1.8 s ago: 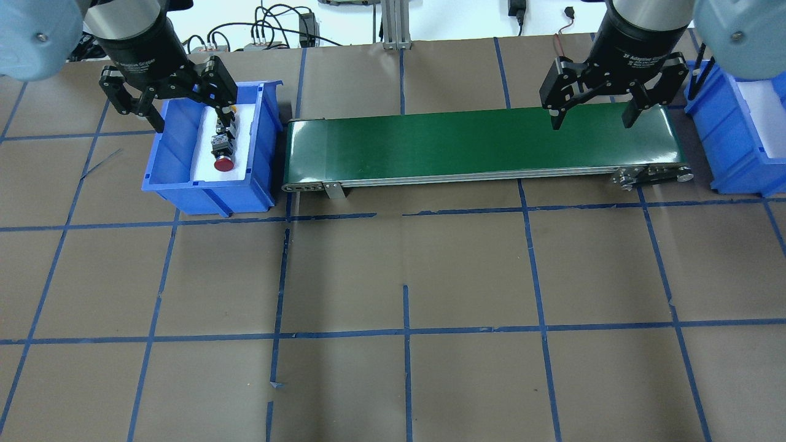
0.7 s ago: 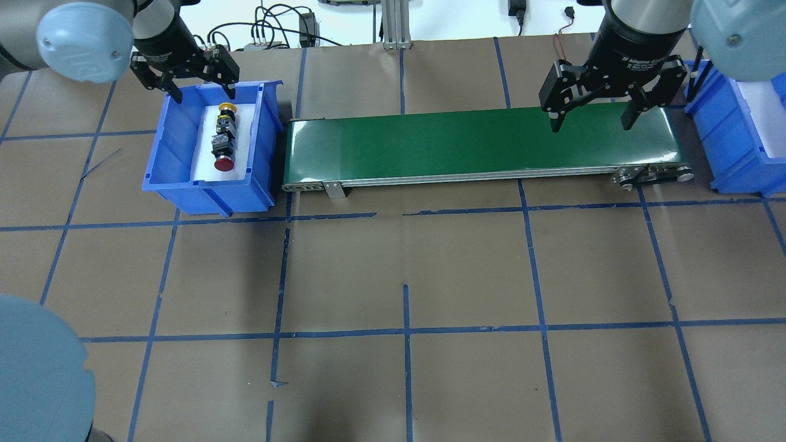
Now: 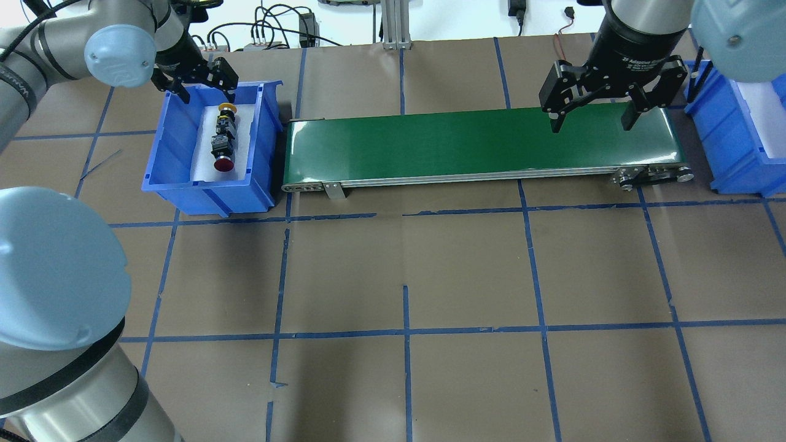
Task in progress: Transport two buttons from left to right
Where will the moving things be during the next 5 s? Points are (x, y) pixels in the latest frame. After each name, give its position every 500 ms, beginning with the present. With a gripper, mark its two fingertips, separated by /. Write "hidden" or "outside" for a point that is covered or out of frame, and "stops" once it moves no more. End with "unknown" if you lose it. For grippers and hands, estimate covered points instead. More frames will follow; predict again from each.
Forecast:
yellow push button: (226, 119) (226, 119) (226, 119) (227, 120) (231, 112) (236, 99) (243, 86) (283, 109) (323, 132) (339, 144) (345, 145)
robot's left gripper: (191, 101)/(232, 100) (201, 112)/(240, 109) (209, 118)/(245, 115) (216, 124)/(248, 122) (217, 115)/(230, 114) (195, 94)/(210, 93) (237, 87)/(254, 86) (297, 113)/(314, 112) (325, 136)/(340, 135) (320, 138)/(350, 136) (265, 108)/(310, 103)

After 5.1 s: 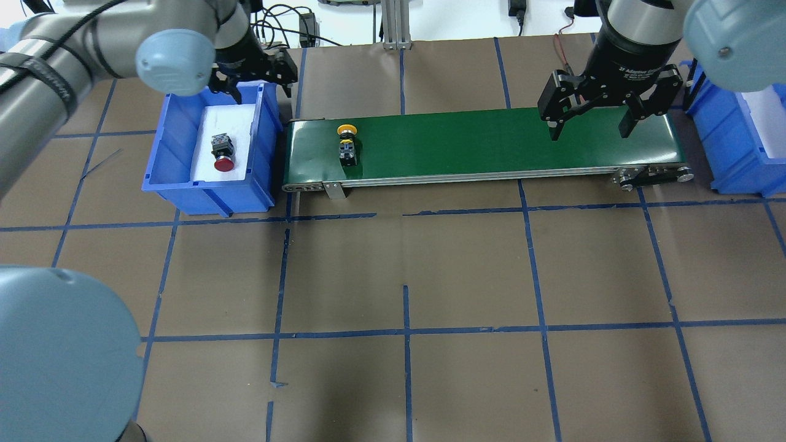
yellow push button: (346, 145) (352, 145) (359, 145) (365, 144) (371, 144) (376, 144) (382, 144) (391, 142) (397, 142) (403, 142) (409, 142)
red push button: (222, 152) (222, 152) (222, 152) (222, 152) (222, 152) (222, 152) (222, 152) (218, 145) (213, 134) (226, 127) (262, 124)
robot's left gripper: (242, 101)/(287, 95) (188, 105)/(231, 99) (194, 127)/(235, 120) (208, 146)/(237, 141) (213, 153)/(241, 148) (213, 155)/(241, 150) (208, 150)/(236, 146) (209, 154)/(236, 150) (210, 141)/(227, 139) (201, 118)/(221, 116) (253, 115)/(273, 115)
robot's right gripper: (555, 136)/(620, 133) (556, 137)/(621, 134) (556, 138)/(621, 135) (556, 138)/(621, 135) (556, 138)/(621, 135) (556, 141)/(620, 139) (555, 144)/(619, 142) (553, 148)/(617, 147) (552, 145)/(615, 144) (515, 138)/(572, 137) (464, 134)/(514, 135)

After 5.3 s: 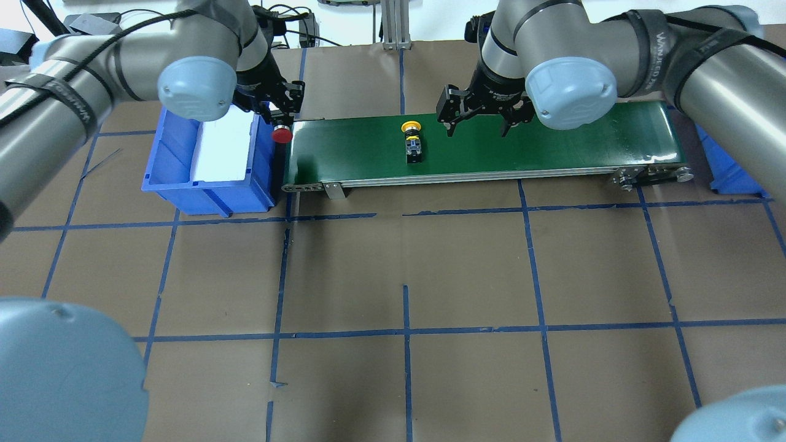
yellow push button: (413, 141) (421, 141) (427, 141) (434, 141) (441, 141) (448, 140) (487, 129) (586, 112) (694, 112) (736, 114) (757, 115)
red push button: (280, 123) (306, 135) (312, 136) (318, 135) (325, 135) (331, 134) (337, 134) (344, 134) (349, 133) (356, 132) (363, 132)
robot's left gripper: (278, 123)/(296, 123) (296, 133)/(314, 134) (256, 112)/(301, 112) (192, 102)/(244, 98) (160, 132)/(215, 124) (152, 135)/(209, 127) (150, 138)/(205, 129) stops
robot's right gripper: (449, 132)/(497, 132) (432, 132)/(477, 134) (425, 136)/(469, 138) (422, 139)/(465, 141) (422, 142)/(463, 143) (436, 144)/(454, 145) (475, 132)/(490, 131) (578, 114)/(595, 111) (734, 121)/(750, 115) outside outside

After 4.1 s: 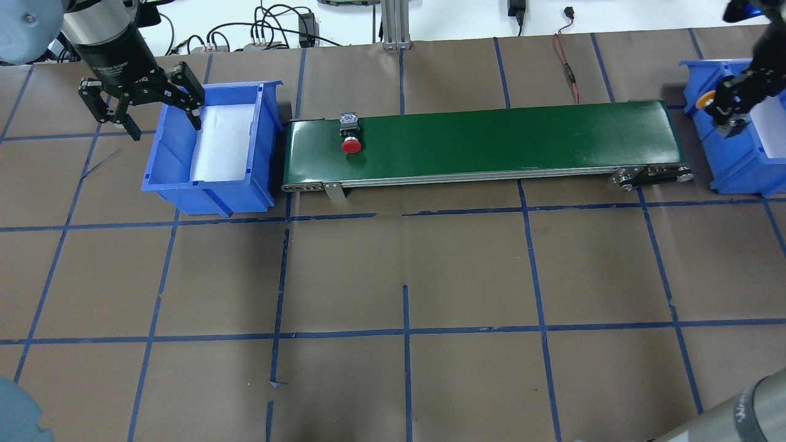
yellow push button: (721, 113) (741, 114) (762, 115) (782, 116) (783, 121) (780, 126) (774, 135) (772, 141) (772, 149) stops
red push button: (350, 133) (357, 132) (365, 132) (372, 131) (379, 131) (384, 131) (392, 131) (398, 131) (405, 130) (411, 129) (416, 129)
robot's right gripper: (769, 127)/outside outside outside outside outside outside (781, 144)/outside (776, 148)/outside (781, 142)/outside outside (693, 51)/(715, 42)

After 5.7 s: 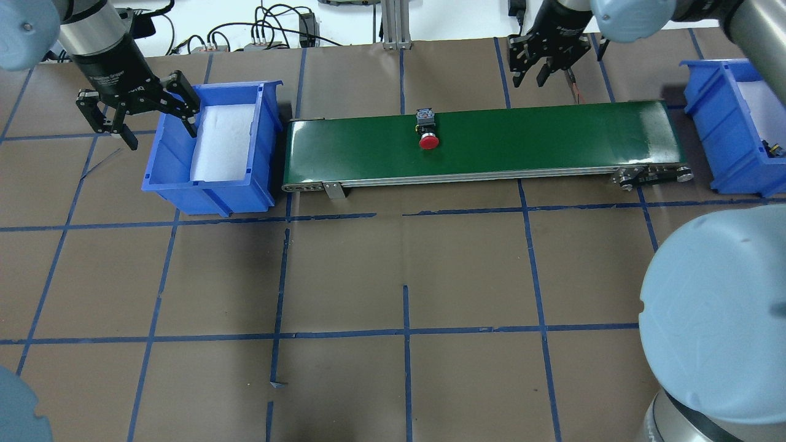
red push button: (427, 129) (433, 128) (438, 128) (444, 128) (449, 128) (466, 122) (531, 106) (669, 82) (784, 76) (785, 77) (778, 82)
robot's right gripper: (516, 83)/(538, 82) (451, 101)/(482, 104) (437, 107)/(467, 109) (432, 108)/(463, 110) (433, 113)/(459, 114) (461, 102)/(479, 101) (554, 73)/(572, 70) (673, 66)/(691, 60) (768, 61)/outside (777, 62)/outside (765, 66)/(783, 59)

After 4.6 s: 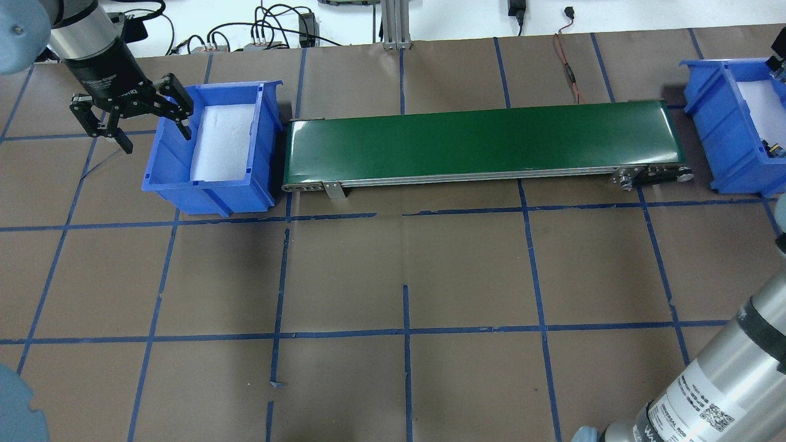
red push button: (785, 77) (778, 82) (771, 88) (767, 97) (766, 104) (765, 106) (762, 108) stops
robot's left gripper: (134, 151)/(188, 138) (133, 151)/(188, 138) (133, 150)/(188, 138) (134, 151)/(188, 138) (138, 144)/(191, 129) (137, 135)/(190, 121) stops
robot's right gripper: (775, 63)/outside (765, 66)/(782, 60) (755, 74)/(772, 68) (750, 84)/(766, 78) (751, 91)/(766, 85) (747, 92)/(762, 86) (744, 93)/(763, 87) (747, 85)/(771, 77) (758, 48)/(785, 37) (677, 12)/outside (580, 11)/outside

